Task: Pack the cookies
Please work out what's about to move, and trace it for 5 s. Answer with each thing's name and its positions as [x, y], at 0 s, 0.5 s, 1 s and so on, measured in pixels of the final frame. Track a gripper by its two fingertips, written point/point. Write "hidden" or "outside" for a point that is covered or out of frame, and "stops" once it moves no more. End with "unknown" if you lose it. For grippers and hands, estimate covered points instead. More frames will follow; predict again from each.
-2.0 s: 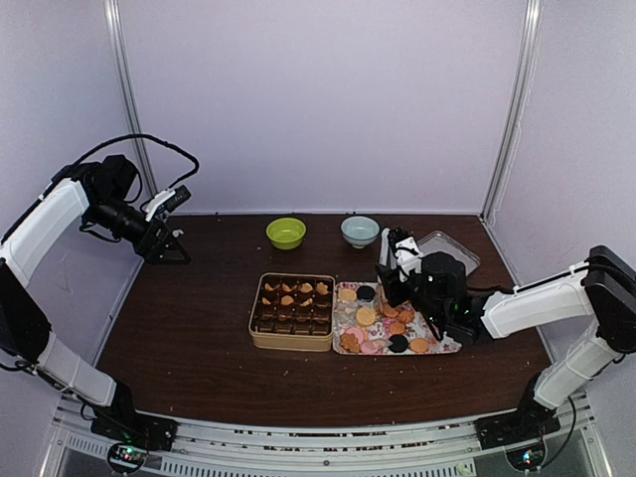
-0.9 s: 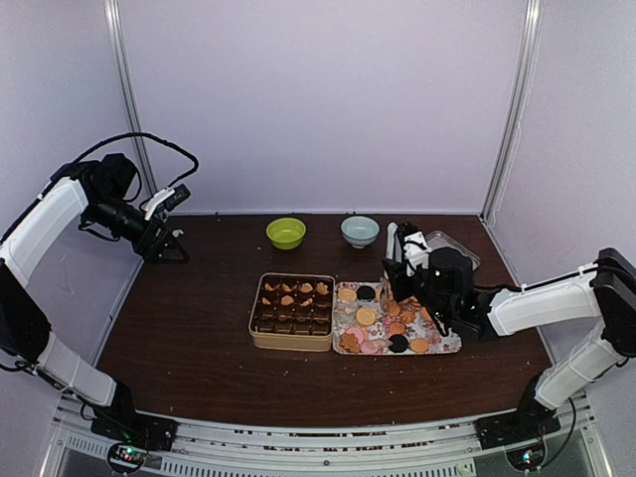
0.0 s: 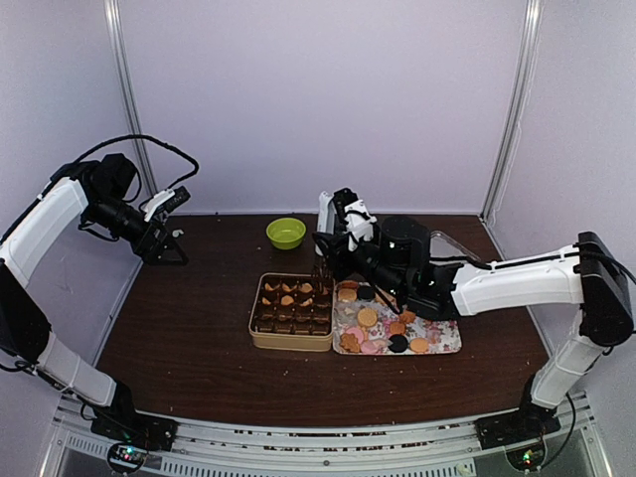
white-handled metal tongs: [324, 241] [347, 234] [365, 228] [360, 233] [355, 238] [353, 242] [356, 235] [353, 227] [327, 243] [325, 246] [330, 244]
round golden cookie: [350, 285] [351, 284] [352, 282] [352, 282] [352, 282] [351, 283] [354, 276] [348, 272] [325, 291] [325, 293] [323, 299]
robot's left gripper: [176, 247]/[187, 262] [175, 247]/[186, 262] [175, 247]/[186, 262] [175, 247]/[186, 261] [175, 247]/[186, 261] [174, 245]/[185, 259] [174, 245]/[185, 259] [173, 247]/[185, 262] [170, 260]/[184, 277] [169, 266]/[184, 283] [169, 267]/[184, 285]
robot's right gripper: [315, 235]/[327, 229] [331, 234]/[341, 230] [354, 220]/[367, 216] [348, 227]/[361, 222] [346, 228]/[360, 222] [346, 232]/[355, 228] [349, 230]/[355, 227] [344, 210]/[351, 207] [319, 235]/[326, 231] [318, 236]/[325, 233] [315, 240]/[325, 235]

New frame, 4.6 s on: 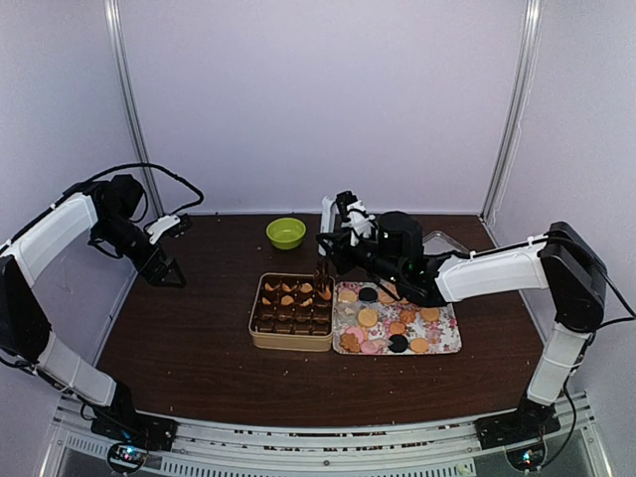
white-handled metal tongs: [325, 247] [332, 243] [366, 236] [398, 253] [411, 271] [413, 274] [405, 259] [327, 241] [272, 254] [254, 266] [254, 266]
orange flower-shaped cookie: [406, 316] [406, 316] [406, 316] [406, 316] [407, 316] [409, 316] [402, 303] [325, 289] [277, 300] [262, 311] [264, 310]
robot's right gripper: [318, 237]/[325, 234] [315, 239]/[326, 234] [360, 224]/[372, 220] [401, 259]/[416, 255] [405, 261]/[422, 257] [407, 266]/[422, 263] [403, 258]/[416, 255] [330, 219]/[344, 214] [249, 248]/[261, 241] [245, 261]/[257, 254] [247, 259]/[261, 250]

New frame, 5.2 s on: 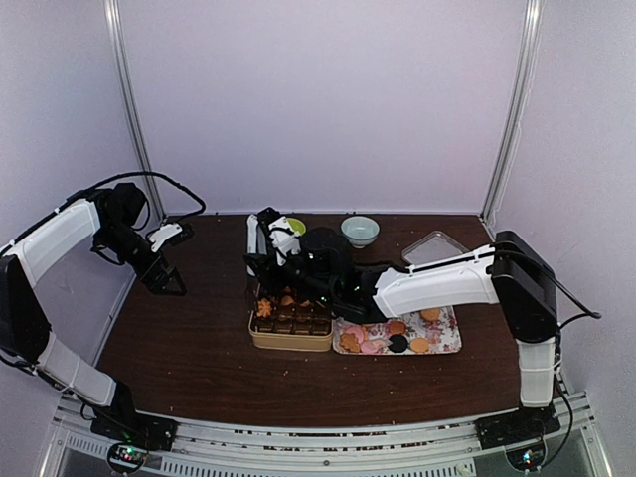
white-handled metal tongs: [254, 264] [257, 263] [261, 263] [262, 263] [258, 262] [264, 264] [265, 258] [313, 239] [375, 242] [402, 249] [416, 254]
gold cookie tin: [292, 311] [292, 311] [292, 311] [292, 311] [292, 311] [292, 311] [292, 311] [292, 311] [292, 311] [294, 312] [304, 316]
orange flower-shaped cookie: [264, 308] [265, 310] [264, 312] [263, 313] [264, 312] [265, 313] [264, 312] [263, 312] [263, 312] [265, 313] [274, 319]
robot's left gripper: [170, 274]/[185, 293] [171, 274]/[185, 292] [171, 274]/[185, 292] [171, 274]/[185, 293] [171, 274]/[185, 293] [171, 274]/[185, 293] [171, 274]/[185, 292] [177, 273]/[191, 288] [215, 286]/[228, 298] [242, 291]/[253, 306] [252, 302]/[262, 319]
robot's right gripper: [247, 256]/[262, 247] [247, 255]/[261, 246] [259, 251]/[270, 245] [254, 254]/[264, 248] [247, 254]/[256, 248] [259, 257]/[269, 250] [258, 251]/[273, 242] [293, 236]/[307, 230] [376, 227]/[392, 225] [396, 237]/[412, 235] [410, 239]/[426, 239]

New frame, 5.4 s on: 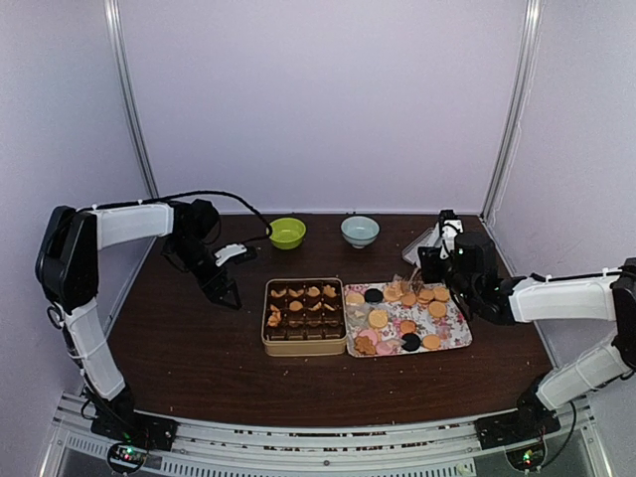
white-handled metal tongs: [425, 258] [425, 262] [425, 265] [420, 265] [412, 268] [408, 272] [366, 250] [351, 253] [339, 256] [326, 260] [313, 263]
round golden cookie: [408, 298] [408, 299] [406, 300] [404, 300] [402, 304] [396, 309] [347, 295] [334, 300] [322, 306] [311, 312] [299, 319]
robot's left gripper: [229, 292]/[239, 308] [210, 280]/[221, 296] [209, 277]/[220, 293] [206, 276]/[218, 293] [205, 276]/[217, 293] [204, 278]/[215, 294] stops
robot's right gripper: [419, 250]/[433, 250] [419, 254]/[434, 254] [413, 259]/[428, 257] [412, 258]/[427, 255] [404, 262]/[418, 258] [400, 266]/[412, 262] [353, 246]/[365, 239] [290, 267]/[302, 259] [285, 276]/[297, 267] [284, 276]/[299, 265] [287, 265]/[299, 256]

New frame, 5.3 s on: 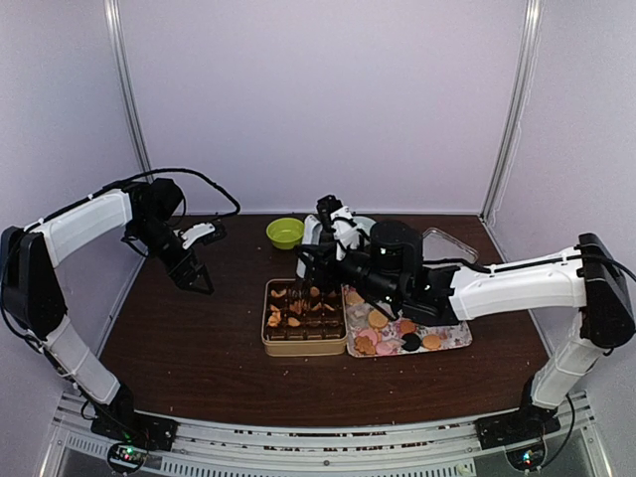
white-handled metal tongs: [306, 265] [379, 246] [428, 248] [431, 251] [436, 254] [436, 254] [420, 256] [410, 263] [409, 270] [402, 264] [357, 257]
golden leaf-shaped cookie: hidden hidden [426, 294] [426, 294] [426, 294] [416, 301] [399, 313] [400, 313] [402, 313] [393, 308] [348, 305]
robot's right gripper: [297, 248]/[307, 241] [391, 225]/[405, 221] [424, 227]/[440, 225] [426, 231]/[442, 229] [432, 236]/[443, 236] [434, 232]/[444, 232] [414, 238]/[428, 236] [396, 252]/[410, 248] [400, 258]/[414, 254] [402, 246]/[414, 242] [327, 248]/[339, 242]

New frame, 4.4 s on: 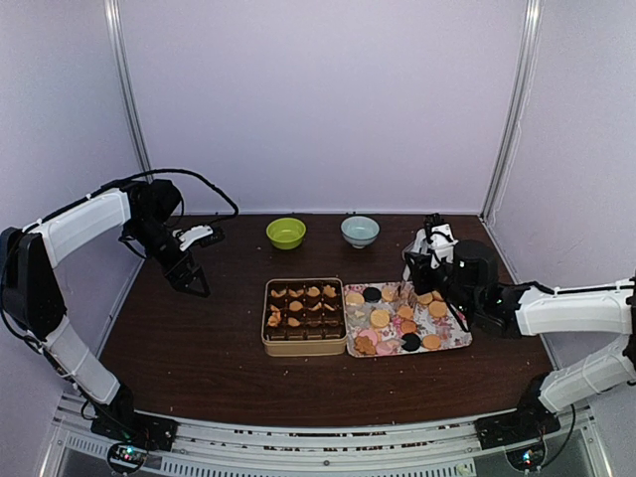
white-handled metal tongs: [412, 269] [371, 252] [318, 269] [309, 271] [306, 273] [282, 285] [228, 306] [209, 318] [209, 318] [210, 318] [212, 313]
golden leaf-shaped cookie: [405, 312] [360, 300] [316, 317] stops
robot's left gripper: [197, 278]/[207, 295] [196, 277]/[206, 294] [194, 276]/[205, 293] [194, 276]/[205, 293] [193, 274]/[204, 293] [193, 274]/[204, 293] [201, 285]/[211, 301] [194, 288]/[202, 308] [179, 291]/[181, 317] [181, 292]/[184, 316] [183, 283]/[187, 305]
robot's right gripper: [405, 255]/[418, 252] [358, 240]/[371, 235] [300, 258]/[312, 251] [300, 260]/[312, 253] [298, 260]/[315, 250] [307, 252]/[317, 246] [313, 253]/[323, 247] [324, 250]/[335, 245] [325, 251]/[335, 246] stops

